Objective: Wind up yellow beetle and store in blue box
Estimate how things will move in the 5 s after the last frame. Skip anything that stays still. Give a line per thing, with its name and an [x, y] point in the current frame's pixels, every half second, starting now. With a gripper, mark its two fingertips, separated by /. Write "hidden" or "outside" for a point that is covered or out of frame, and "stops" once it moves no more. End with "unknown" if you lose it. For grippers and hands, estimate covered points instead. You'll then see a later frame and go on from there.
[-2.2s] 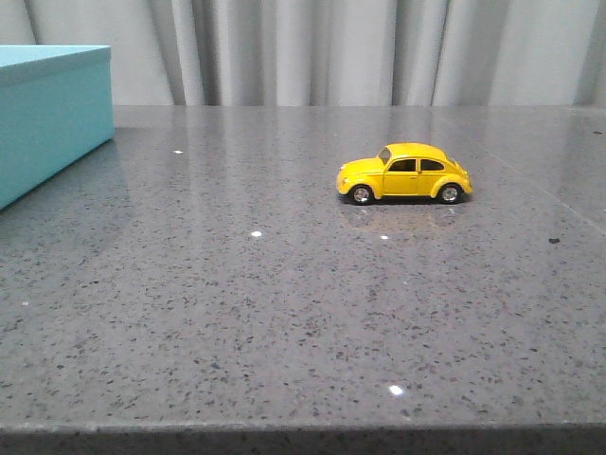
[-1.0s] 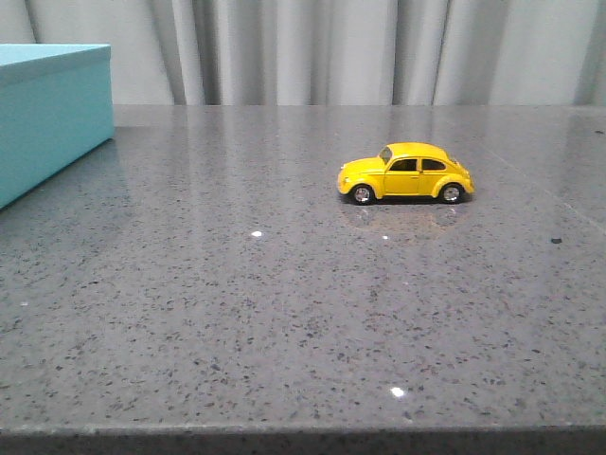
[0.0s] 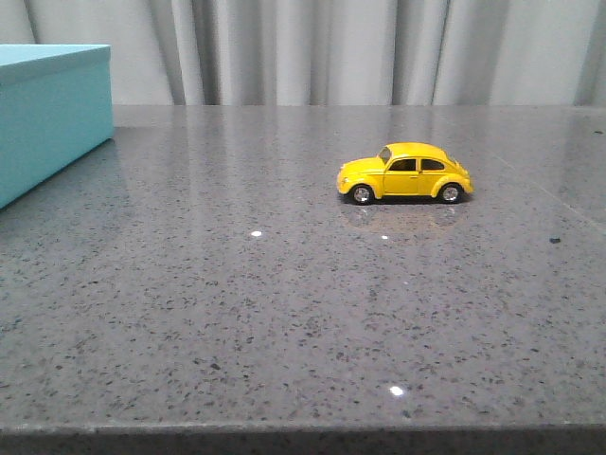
yellow toy beetle car: [405, 174] [405, 174] [405, 174] [405, 174] [410, 174] [432, 173] [454, 173] [493, 170] [437, 168] [333, 165] [298, 164]
robot's right gripper: outside outside [472, 18]/[535, 33] [380, 81]/[438, 94] [360, 120]/[419, 131] [361, 146]/[420, 156] [414, 145]/[474, 151] [475, 119]/[538, 121] outside/[501, 10] outside outside

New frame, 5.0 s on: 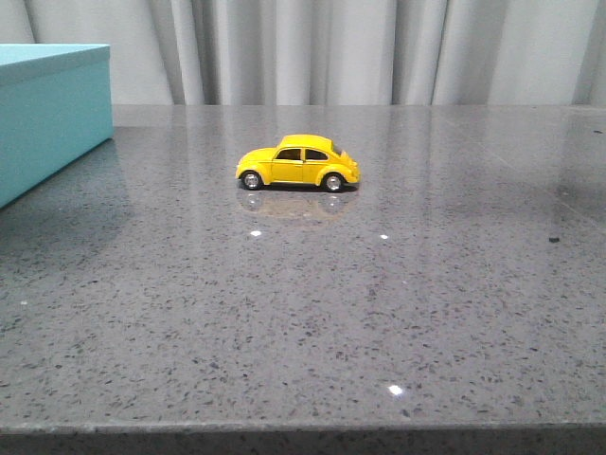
yellow toy beetle car: [298, 164] [298, 164] [298, 164] [299, 164] [302, 157] [311, 131] hidden hidden hidden hidden hidden
robot's left gripper: outside outside [272, 72]/[288, 107] [293, 126]/[310, 159] [300, 147]/[310, 167] [309, 67]/[324, 79] outside outside outside outside outside

